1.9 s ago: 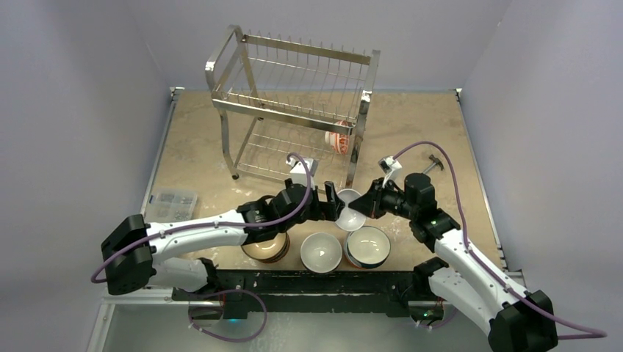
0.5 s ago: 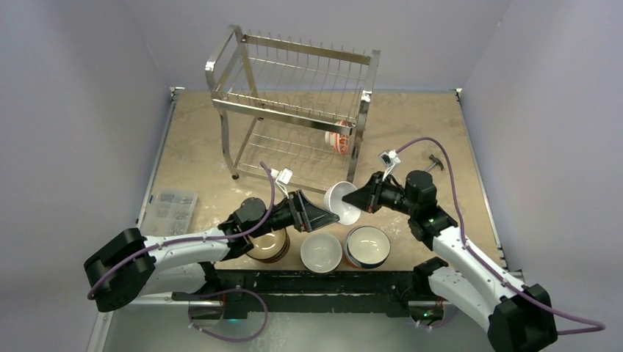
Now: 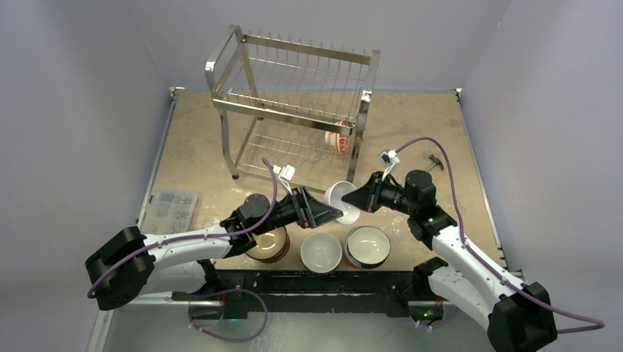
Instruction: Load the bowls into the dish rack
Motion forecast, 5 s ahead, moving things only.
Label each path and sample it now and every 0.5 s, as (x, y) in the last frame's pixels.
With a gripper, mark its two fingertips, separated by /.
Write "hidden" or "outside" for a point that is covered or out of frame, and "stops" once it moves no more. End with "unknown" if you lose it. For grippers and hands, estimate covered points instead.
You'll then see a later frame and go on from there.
plain white bowl: (342, 202) (343, 203) (344, 203) (339, 202) (328, 197) (317, 193) (312, 186) (309, 175) (308, 161) (302, 148) (298, 140)
robot's left gripper: (333, 211)/(342, 212) (335, 209)/(341, 210) (335, 209)/(342, 210) (330, 208)/(337, 207) (324, 204)/(331, 203) (307, 200)/(319, 201) (307, 194)/(321, 195) (301, 181)/(314, 180) (301, 167)/(312, 165) (298, 154)/(308, 153) (291, 146)/(303, 146)
robot's right gripper: (343, 196)/(344, 196) (343, 197)/(344, 196) (344, 199)/(345, 198) (339, 201)/(350, 196) (339, 203)/(351, 197) (340, 202)/(353, 194) stops

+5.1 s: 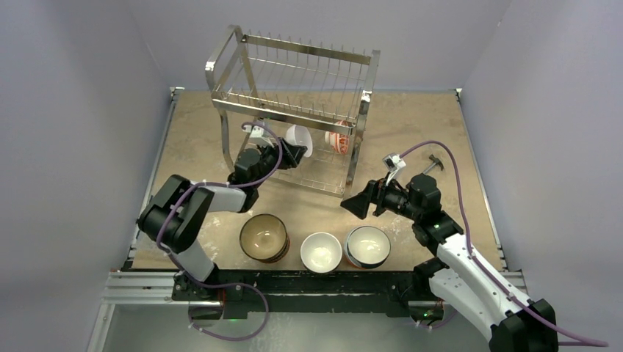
plain white bowl: (298, 140) (306, 128) (310, 127) (314, 131) stops
robot's left gripper: (293, 146)/(305, 147) (299, 134)/(312, 135) (303, 130)/(316, 133) (307, 131)/(321, 137) (311, 136)/(324, 143) (302, 135)/(323, 145) (290, 143)/(313, 151) (276, 167)/(299, 172) (257, 187)/(281, 186) (262, 200)/(283, 196) (290, 207)/(308, 209)

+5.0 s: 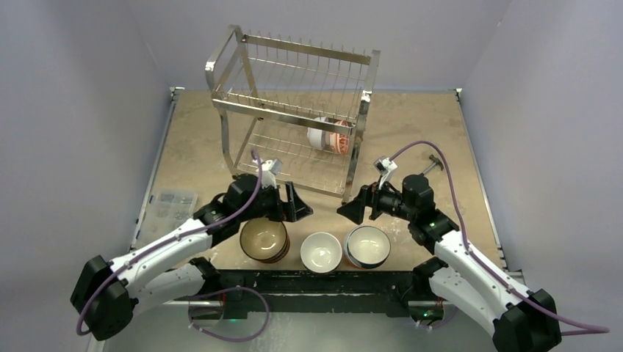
white bowl with yellow patterned outside: (321, 252) (321, 252) (322, 252) (325, 254) (324, 251) (322, 240) (323, 225) (330, 219) (338, 213) stops
robot's left gripper: (293, 209)/(311, 210) (311, 225)/(324, 234) (313, 235)/(320, 241) (316, 241)/(317, 243) (315, 238)/(316, 239) (309, 228)/(311, 229) (308, 216)/(310, 217) (312, 207)/(314, 207) (317, 200)/(320, 201) (306, 186)/(333, 192) (306, 188)/(330, 192)
robot's right gripper: (338, 209)/(353, 199) (339, 207)/(355, 198) (339, 206)/(355, 197) (339, 206)/(355, 197) (339, 206)/(355, 198) (338, 208)/(354, 199) (335, 212)/(348, 202) (334, 213)/(345, 204) (337, 210)/(341, 207) stops

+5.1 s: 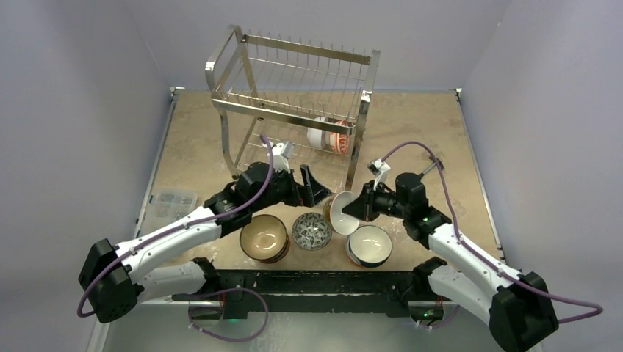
plain white bowl: (318, 133) (318, 133) (318, 133) (318, 133) (318, 133) (318, 133) (318, 133) (320, 135) (328, 140) (334, 142) (334, 142)
white bowl with yellow patterned outside: (342, 212) (343, 210) (344, 209) (344, 208) (343, 209) (334, 208) (315, 201) (311, 203) (308, 201) (302, 198) (299, 191)
metal dish rack: (292, 113) (292, 113) (292, 113) (292, 113) (292, 113) (292, 113) (292, 113) (295, 115) (305, 120) (312, 123) (312, 123)
robot's left gripper: (308, 189)/(329, 192) (320, 204)/(332, 209) (328, 212)/(339, 218) (335, 212)/(345, 217) (336, 213)/(344, 215) (321, 212)/(330, 211) (304, 207)/(313, 205) (300, 210)/(311, 207) (296, 207)/(307, 205) (289, 204)/(302, 203) (287, 199)/(300, 196)
robot's right gripper: (343, 208)/(344, 208) (345, 204)/(346, 203) (343, 205)/(345, 204) (343, 205)/(344, 204) (341, 206)/(347, 203) (336, 197)/(352, 190) (339, 177)/(352, 175) (347, 178)/(349, 178) (355, 185)/(358, 185) (362, 185)/(371, 184) (359, 183)/(377, 181)

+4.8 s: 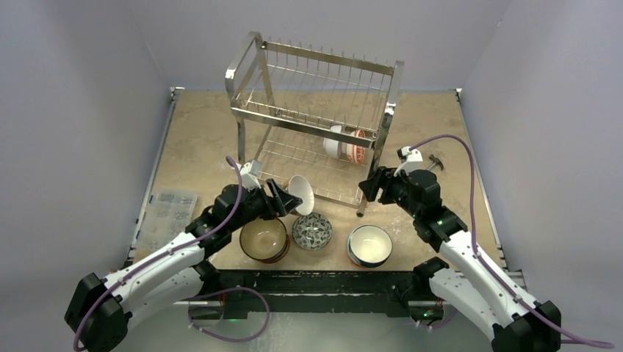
white bowl with yellow patterned outside: (299, 194) (301, 185) (301, 172) (307, 159) (306, 152) (306, 146) (312, 142) (314, 139) stops
robot's left gripper: (287, 202)/(300, 199) (289, 191)/(302, 190) (288, 176)/(304, 179) (293, 161)/(310, 166) (292, 152)/(309, 156) (297, 142)/(315, 146) (298, 134)/(315, 139) (302, 136)/(318, 142) (295, 129)/(318, 136) (289, 151)/(311, 155) (283, 171)/(304, 175)

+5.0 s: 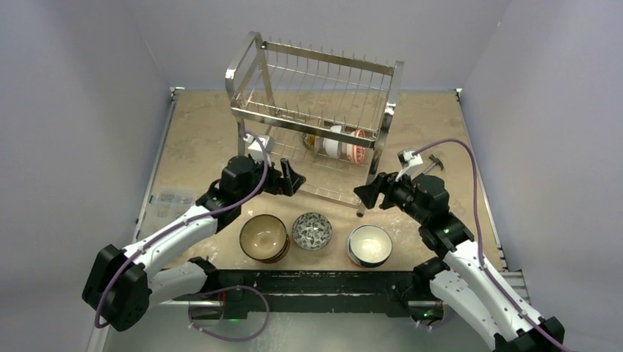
black and white floral bowl: (312, 230) (312, 230) (312, 230) (313, 229) (317, 225) (312, 210) (308, 204) (324, 210) (339, 216) (339, 217) (344, 216)
robot's left gripper: (283, 173)/(304, 178) (295, 198)/(314, 210) (300, 215)/(313, 225) (309, 220)/(312, 222) (310, 217)/(311, 218) (304, 199)/(305, 200) (296, 194)/(298, 194) (314, 199)/(315, 200) (335, 207)/(336, 208) (327, 205)/(328, 205) (321, 194)/(339, 201)
robot's right gripper: (355, 188)/(372, 183) (355, 189)/(372, 184) (355, 191)/(371, 186) (354, 191)/(371, 187) (355, 192)/(371, 187) (352, 194)/(371, 188) (354, 194)/(374, 186) (344, 206)/(356, 195) (340, 212)/(348, 206) (340, 212)/(349, 206) (346, 211)/(346, 210)

